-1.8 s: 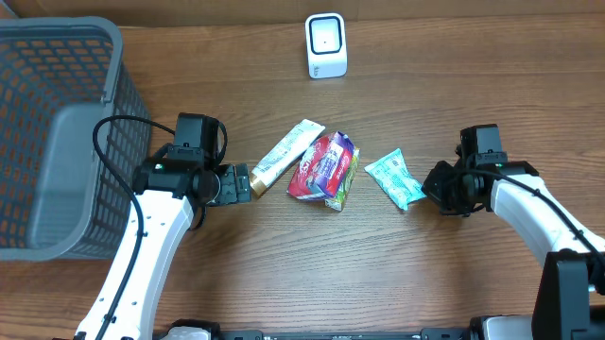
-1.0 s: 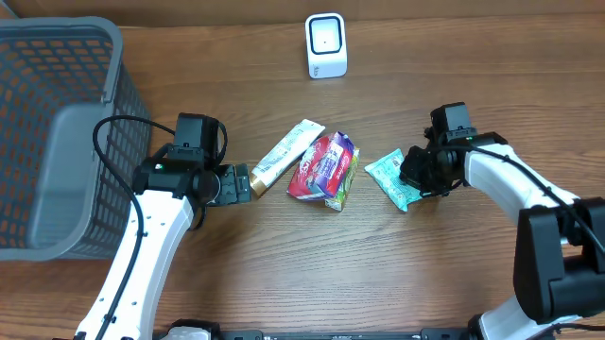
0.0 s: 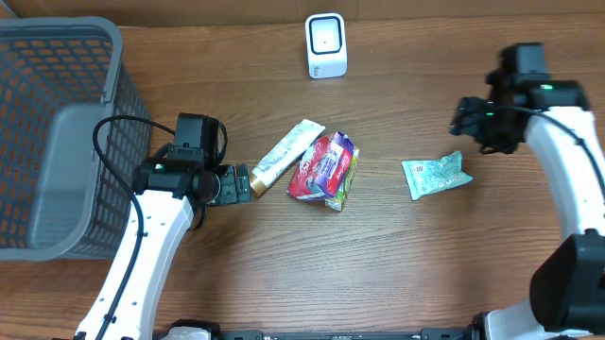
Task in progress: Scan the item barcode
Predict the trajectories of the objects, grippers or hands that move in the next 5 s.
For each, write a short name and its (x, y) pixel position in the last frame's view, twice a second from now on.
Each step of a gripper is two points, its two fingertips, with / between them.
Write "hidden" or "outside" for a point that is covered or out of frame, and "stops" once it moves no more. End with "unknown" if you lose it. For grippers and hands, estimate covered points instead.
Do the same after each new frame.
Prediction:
teal wipes packet: (436, 176) (436, 176) (430, 174) (423, 169) (425, 133) (429, 90) (387, 69) hidden hidden hidden hidden
robot's right gripper: (454, 129)/(485, 140) (445, 161)/(473, 168) (436, 173)/(451, 178) (435, 165)/(442, 168) (428, 168)/(429, 168) (449, 87)/(450, 88) (413, 75)/(414, 75) outside outside outside (339, 0)/outside

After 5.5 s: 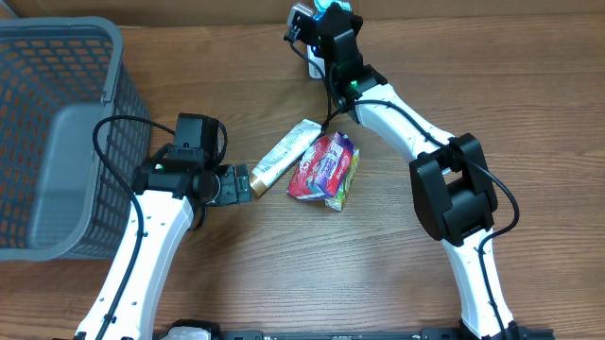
teal wipes packet: (333, 10) (373, 43) (481, 91) (489, 140) (497, 179) stops
purple and red pouch: (321, 167) (321, 167) (321, 167) (321, 167) (321, 167) (322, 168) (324, 170) (331, 175) (347, 183) (411, 171) (403, 171)
robot's right gripper: (337, 10)/(338, 9) (328, 43)/(328, 43) (509, 93)/(509, 93) (509, 165)/(509, 166) (507, 144)/(529, 170) (360, 136)/(387, 149) (322, 160)/(347, 170) (342, 158)/(352, 161) (352, 177)/(361, 172) (411, 160)/(424, 159) (412, 161)/(433, 161)

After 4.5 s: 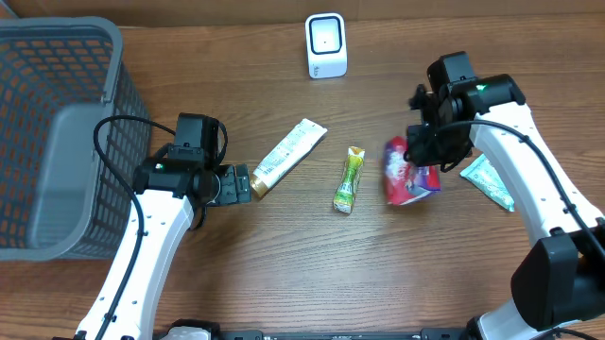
purple and red pouch: (411, 171) (403, 171) (395, 170) (392, 170) (396, 168) (398, 167) (401, 163) (408, 153) (413, 144) stops
robot's right gripper: (411, 160)/(424, 159) (412, 161)/(433, 161) (347, 161)/(377, 160) (370, 141)/(399, 150) (352, 173)/(371, 176) (382, 173)/(405, 178) (357, 186)/(365, 189) (384, 181)/(396, 183) (415, 156)/(447, 171) (414, 156)/(436, 175) (408, 162)/(436, 169)

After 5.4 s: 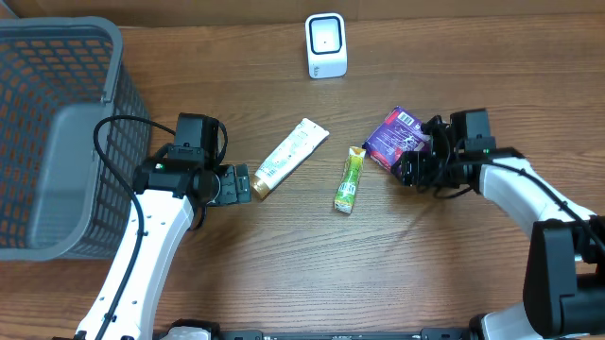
purple and red pouch: (398, 143) (397, 143) (397, 143) (397, 145) (400, 155) (401, 156) (405, 150) (397, 134) (366, 123) (365, 116) hidden
robot's right gripper: (393, 170)/(422, 171) (409, 142)/(427, 165) (404, 151)/(420, 168) (416, 163)/(420, 166) (409, 159)/(433, 161) (408, 168)/(425, 180) (410, 176)/(413, 179) (422, 129)/(426, 130) (387, 136)/(390, 135) (383, 135)/(386, 134) (401, 98)/(404, 98)

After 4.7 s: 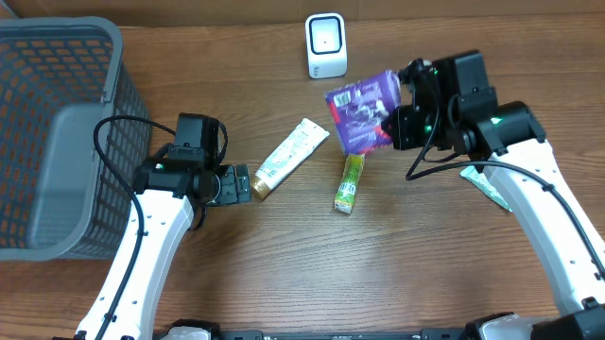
purple and red pouch: (365, 112) hidden hidden (356, 4) (342, 2) (345, 3) (350, 14) (335, 14) (340, 16) (354, 21) (401, 39)
robot's right gripper: (385, 126)/(388, 126) (412, 50)/(415, 49) (381, 10)/(382, 9) (363, 9)/(363, 8) (351, 7)/(352, 5) (357, 12)/(358, 10) (361, 27)/(362, 25) (346, 23)/(346, 21) (353, 20)/(354, 19) (357, 23)/(358, 22) (345, 30)/(346, 28)

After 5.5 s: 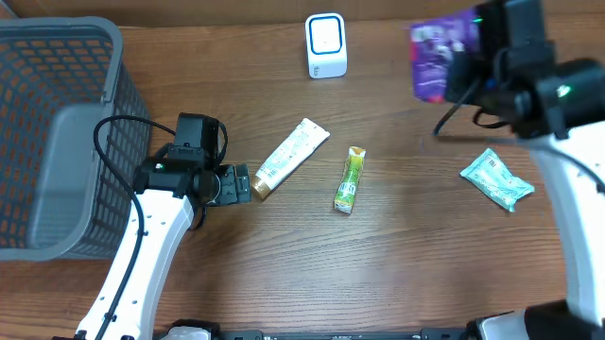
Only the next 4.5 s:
purple and red pouch: (448, 56) (489, 139) (507, 156) stops
narrow green sachet: (350, 180) (350, 180) (350, 180) (350, 180) (351, 184) (352, 188) (353, 192) stops
robot's right gripper: (463, 77)/(465, 78) (506, 156)/(509, 159) (509, 144)/(536, 171) (386, 128)/(417, 137) (350, 145)/(379, 144) (364, 167)/(394, 165) (366, 155)/(394, 158) (370, 176)/(370, 176) (359, 176)/(359, 176) (359, 184)/(359, 184)

